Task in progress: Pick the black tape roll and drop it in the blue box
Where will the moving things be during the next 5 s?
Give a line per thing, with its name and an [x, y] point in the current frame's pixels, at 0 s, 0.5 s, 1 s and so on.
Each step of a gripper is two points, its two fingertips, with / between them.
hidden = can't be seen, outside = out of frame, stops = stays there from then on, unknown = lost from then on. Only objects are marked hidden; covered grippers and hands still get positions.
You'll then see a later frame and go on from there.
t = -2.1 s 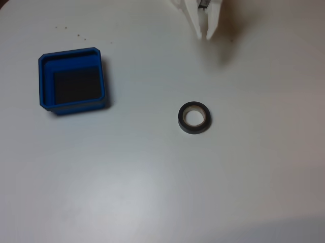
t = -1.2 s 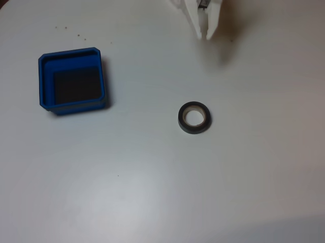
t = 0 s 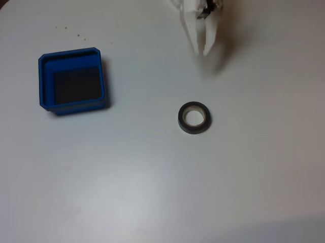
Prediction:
white robot gripper: [197, 54]/[205, 55] [199, 74]/[207, 75] [201, 79]/[209, 80] [196, 88]/[204, 90] [186, 97]/[194, 99] [185, 99]/[195, 101] [185, 101]/[204, 106] [183, 112]/[203, 116] [177, 112]/[196, 116] [177, 114]/[196, 118] [177, 116]/[196, 118]

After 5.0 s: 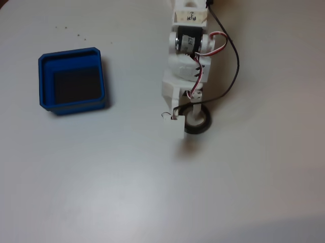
black tape roll: [194, 117] [194, 117] [194, 117] [194, 117] [194, 117] [194, 116] [194, 114] [192, 109] [160, 100] [106, 87] [85, 85]
white robot gripper: [177, 116]/[196, 118] [177, 116]/[196, 118] [178, 114]/[196, 116] [178, 114]/[196, 116] [178, 115]/[196, 117] [179, 114]/[192, 115] [180, 112]/[188, 113] [178, 104]/[186, 106] [146, 91]/[154, 95] [89, 75]/[97, 82] [72, 73]/[78, 79]

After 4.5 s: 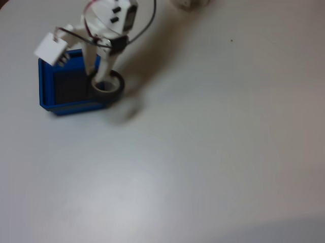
black tape roll: [106, 87] [85, 85] [64, 84] [69, 86] [73, 88] [76, 90] stops
white robot gripper: [89, 75]/[97, 82] [72, 73]/[78, 79] [55, 71]/[59, 77] [59, 74]/[64, 80] [63, 77]/[69, 84] [66, 79]/[71, 85] [66, 80]/[72, 87] [66, 80]/[72, 87] [56, 70]/[62, 75] [107, 84]/[115, 87] [193, 109]/[202, 109]

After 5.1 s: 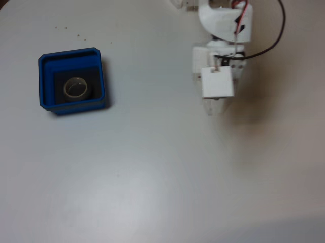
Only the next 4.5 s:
white robot gripper: [210, 114]/[220, 114] [222, 98]/[232, 97] [226, 76]/[235, 76] [216, 47]/[226, 47] [207, 19]/[216, 19] [202, 32]/[210, 31] [198, 47]/[206, 46] [207, 50]/[216, 49] [209, 46]/[217, 45] [210, 44]/[219, 43]

